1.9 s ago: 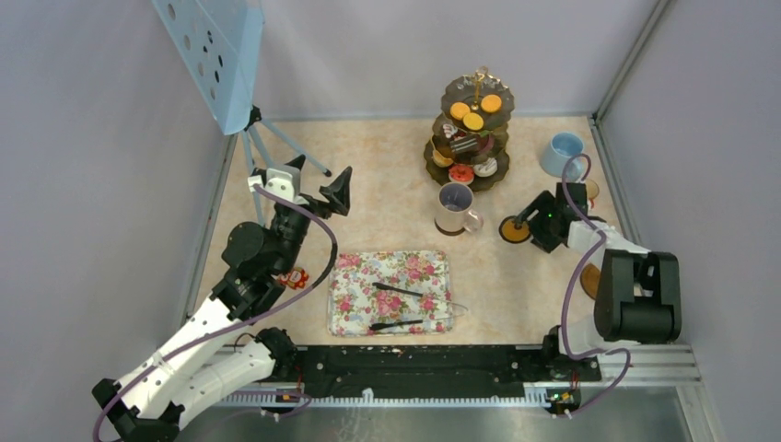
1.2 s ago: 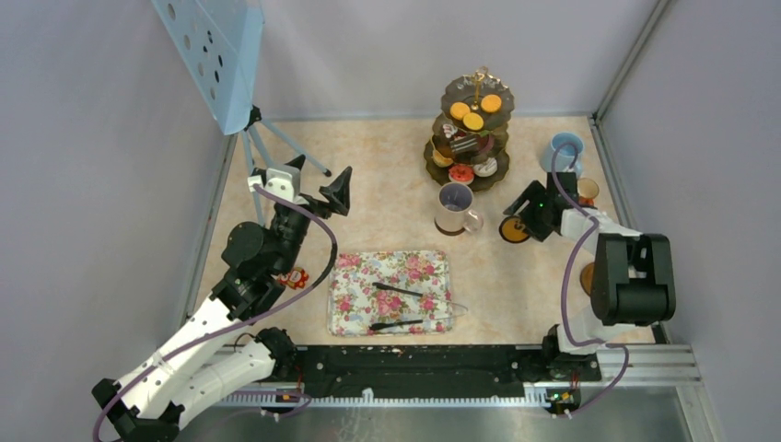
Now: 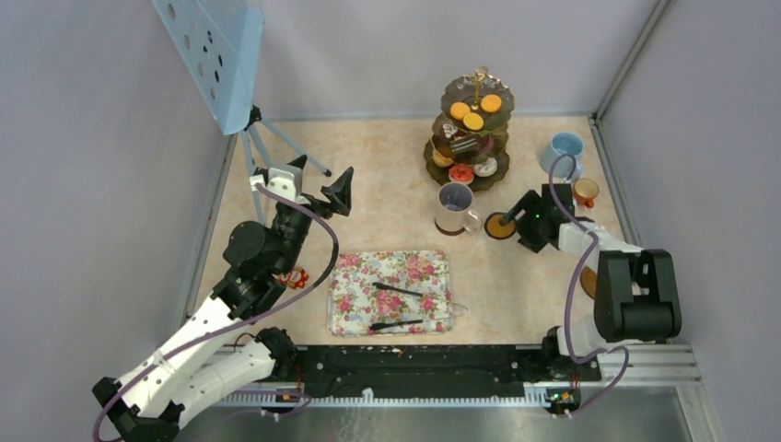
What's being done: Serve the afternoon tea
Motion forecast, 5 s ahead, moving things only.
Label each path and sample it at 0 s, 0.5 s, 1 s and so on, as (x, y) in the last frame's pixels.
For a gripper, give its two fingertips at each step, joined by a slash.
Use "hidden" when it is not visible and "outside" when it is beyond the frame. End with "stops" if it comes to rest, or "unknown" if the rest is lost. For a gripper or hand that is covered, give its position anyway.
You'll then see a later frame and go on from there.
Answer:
small orange cup: (586, 192) (586, 192) (586, 192) (586, 192) (586, 192) (566, 189) (540, 187) (520, 186) (505, 203) (498, 206) (497, 209)
robot's right gripper: (501, 221)/(519, 240) (490, 210)/(504, 230) (550, 192)/(573, 211) (599, 201)/(615, 216) (599, 187)/(606, 193) (595, 192)/(596, 193) (557, 178)/(558, 178) (529, 178)/(530, 178) (513, 202)/(514, 202) (506, 198)/(507, 198) (506, 203)/(507, 203)

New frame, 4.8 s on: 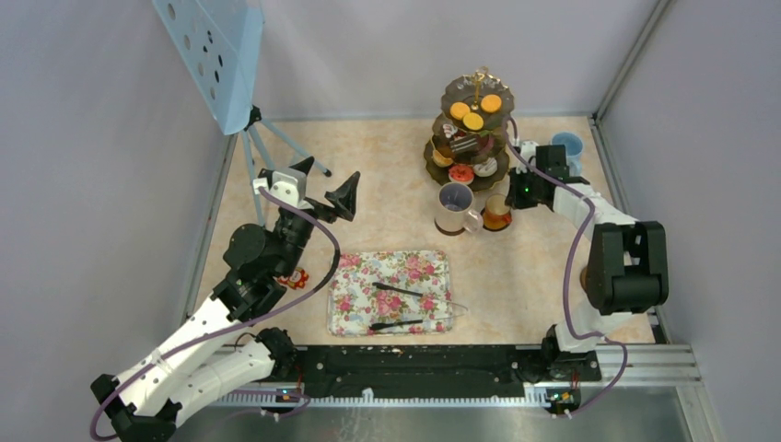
brown wooden coaster: (599, 281) (599, 281) (599, 281) (599, 281) (599, 281) (599, 281) (566, 247) (552, 229) (541, 213) stops
robot's right gripper: (506, 202)/(507, 202) (505, 203)/(506, 203) (502, 206)/(511, 204) (551, 176)/(585, 193) (596, 252)/(611, 286) (585, 244)/(601, 275) (541, 218)/(562, 241) (523, 189)/(542, 211) (519, 187)/(538, 209) (548, 160)/(583, 163) (563, 135)/(589, 132)

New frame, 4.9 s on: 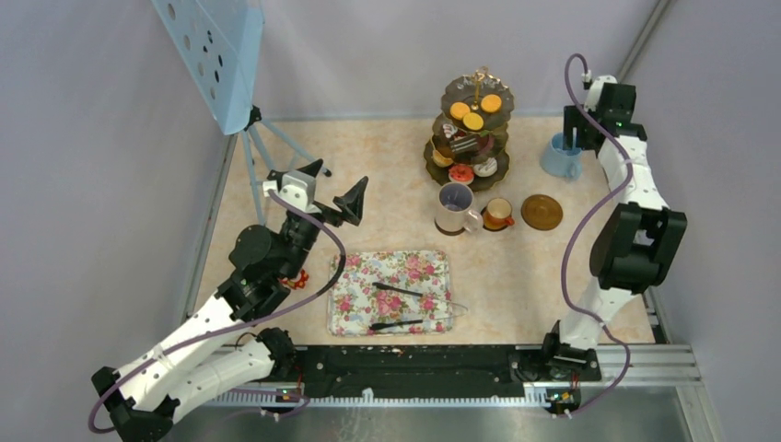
light blue mug: (563, 155) (562, 156) (561, 161) (560, 173) (557, 185) (549, 201) stops
robot's right gripper: (567, 143)/(597, 140) (554, 141)/(573, 137) (546, 157)/(547, 157) (549, 164)/(551, 163) (542, 188)/(544, 187) (536, 201)/(537, 200) (535, 206)/(536, 205) (534, 211)/(535, 210) (533, 210)/(534, 209) (527, 210)/(542, 197) (500, 164)/(538, 139)

